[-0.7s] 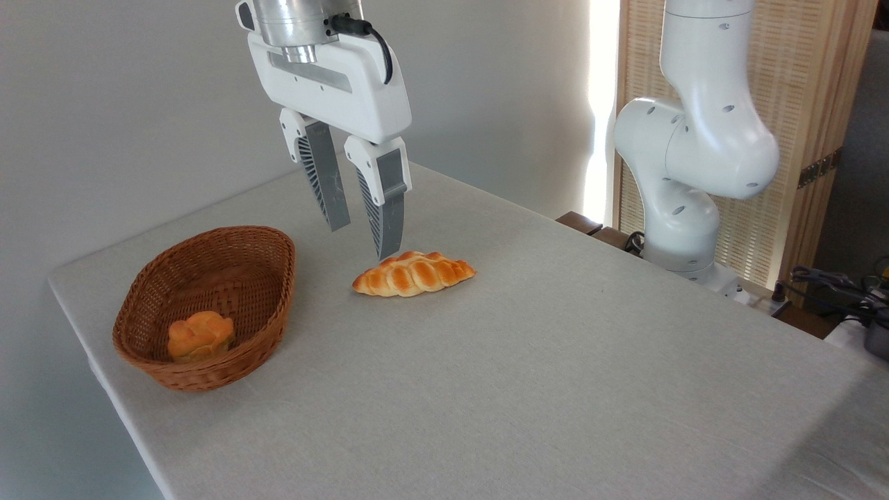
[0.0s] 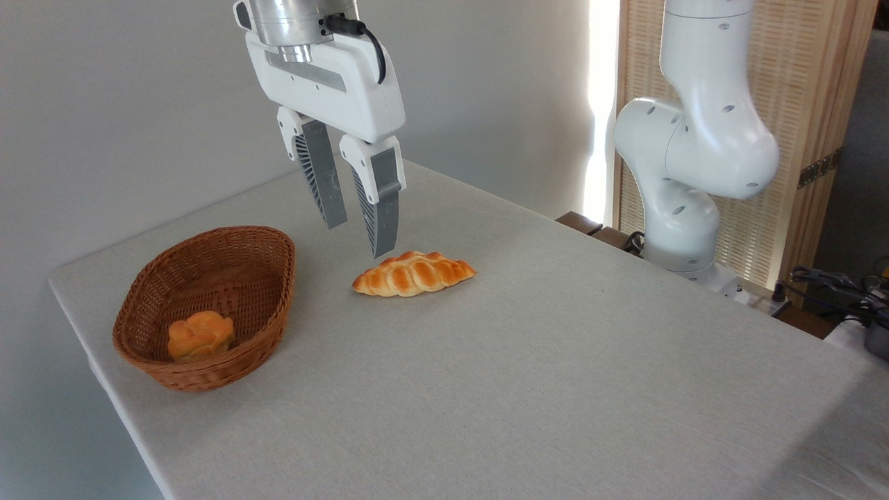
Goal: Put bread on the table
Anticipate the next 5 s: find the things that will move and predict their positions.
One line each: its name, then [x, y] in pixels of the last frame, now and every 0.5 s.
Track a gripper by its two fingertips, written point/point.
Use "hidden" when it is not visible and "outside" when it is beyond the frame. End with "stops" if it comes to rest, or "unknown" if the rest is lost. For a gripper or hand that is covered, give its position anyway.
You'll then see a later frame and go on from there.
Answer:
round orange bread bun: [201, 337] [201, 337] [201, 337] [201, 337] [201, 337] [201, 337] [201, 337] [201, 339] [201, 340] [204, 329] [216, 282]
white gripper with grey fingers: [382, 256]/[335, 226] [304, 262]/[277, 233] [225, 269]/[219, 239] [204, 315]/[201, 281] [204, 342]/[200, 306] [207, 351]/[202, 315] [208, 355]/[204, 319] [207, 353]/[205, 322] [206, 347]/[206, 327] [208, 332]/[203, 316] [225, 284]/[213, 270]

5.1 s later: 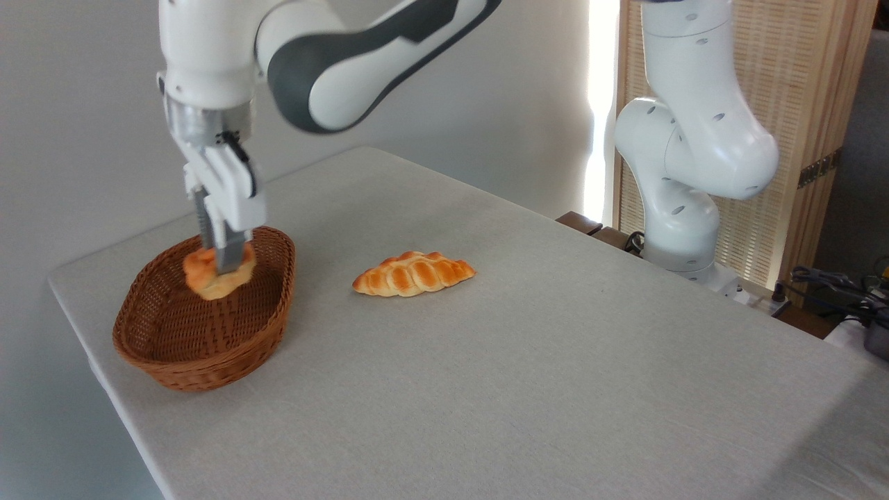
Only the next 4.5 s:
round orange bread bun: [219, 271] [326, 288] [369, 308] [395, 328] [412, 341] stops
white gripper with grey fingers: [229, 272]/[215, 260] [325, 292]/[322, 276] [358, 311]/[359, 285] [375, 330]/[379, 293] [384, 329]/[382, 286] [383, 297]/[362, 258] [382, 265]/[342, 229] [381, 258]/[335, 224] stops

